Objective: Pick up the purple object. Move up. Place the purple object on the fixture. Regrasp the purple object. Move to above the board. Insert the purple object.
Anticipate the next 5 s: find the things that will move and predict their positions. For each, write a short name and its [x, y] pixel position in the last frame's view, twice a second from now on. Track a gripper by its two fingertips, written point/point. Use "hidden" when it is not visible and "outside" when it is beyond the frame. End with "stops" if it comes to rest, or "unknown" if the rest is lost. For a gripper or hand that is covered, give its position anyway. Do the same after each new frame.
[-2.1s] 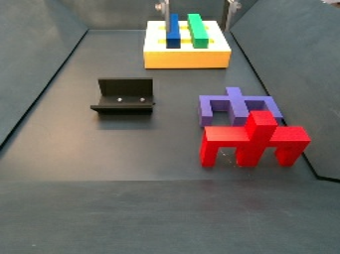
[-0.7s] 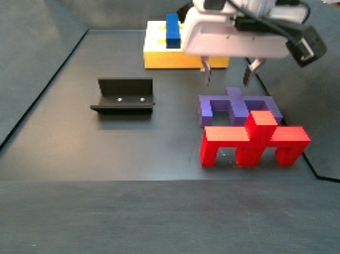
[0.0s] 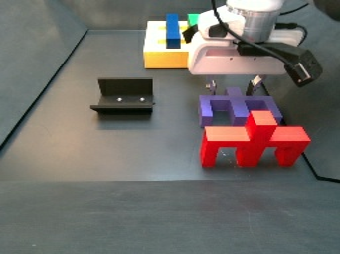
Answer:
purple three-pronged block: [237, 107] [237, 107] [237, 107] [239, 106] [240, 105] [239, 105] [240, 98] [240, 84] [224, 71] [203, 58] [183, 49]
gripper: [211, 97]/[246, 97] [211, 97]/[246, 97] [213, 97]/[248, 97] [223, 97]/[239, 97] [225, 96]/[241, 96] [224, 96]/[240, 96] [221, 91]/[237, 92] [224, 73]/[241, 74] [208, 63]/[226, 62] [190, 45]/[209, 45] [171, 31]/[191, 32]

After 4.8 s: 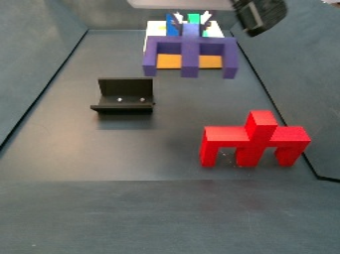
purple three-pronged block: [190, 51] [173, 47] [154, 45] [141, 59] [127, 70] [122, 77] [123, 81] [124, 85] stops
gripper: [179, 36]/[198, 36] [162, 28]/[181, 29] [146, 26]/[165, 27] [134, 41]/[152, 41] [120, 50]/[138, 51] [114, 63]/[131, 64] [106, 65]/[143, 67] [102, 58]/[140, 59] [96, 55]/[136, 55] [92, 56]/[132, 55] [90, 54]/[131, 54]

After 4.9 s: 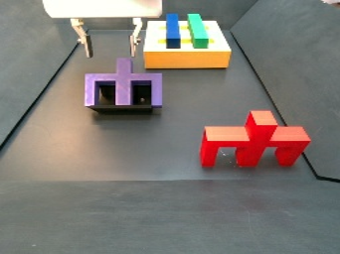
gripper: [90, 55]/[131, 55] [91, 48]/[132, 50] [92, 49]/[134, 51] [101, 60]/[141, 61] [104, 66]/[143, 67] [106, 68]/[145, 69] [102, 67]/[141, 68] [102, 70]/[140, 71] [103, 72]/[141, 73] [113, 72]/[130, 72] [113, 72]/[130, 72]

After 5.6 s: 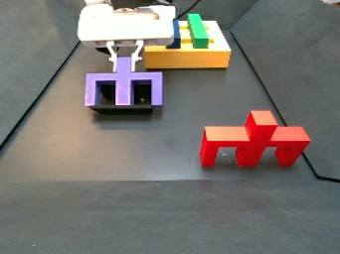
purple three-pronged block: [124, 84] [113, 37] hidden hidden hidden hidden hidden [185, 0] [186, 0] [187, 1] [186, 3]
gripper: [116, 73]/[133, 72] [105, 34]/[124, 33] outside outside outside outside outside outside outside outside outside

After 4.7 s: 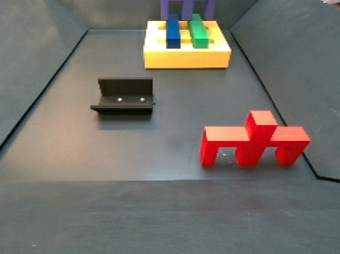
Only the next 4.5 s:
purple three-pronged block: [188, 2] [186, 5] [186, 10] [184, 13] stops
gripper: outside outside outside [176, 1]/[189, 1] stops

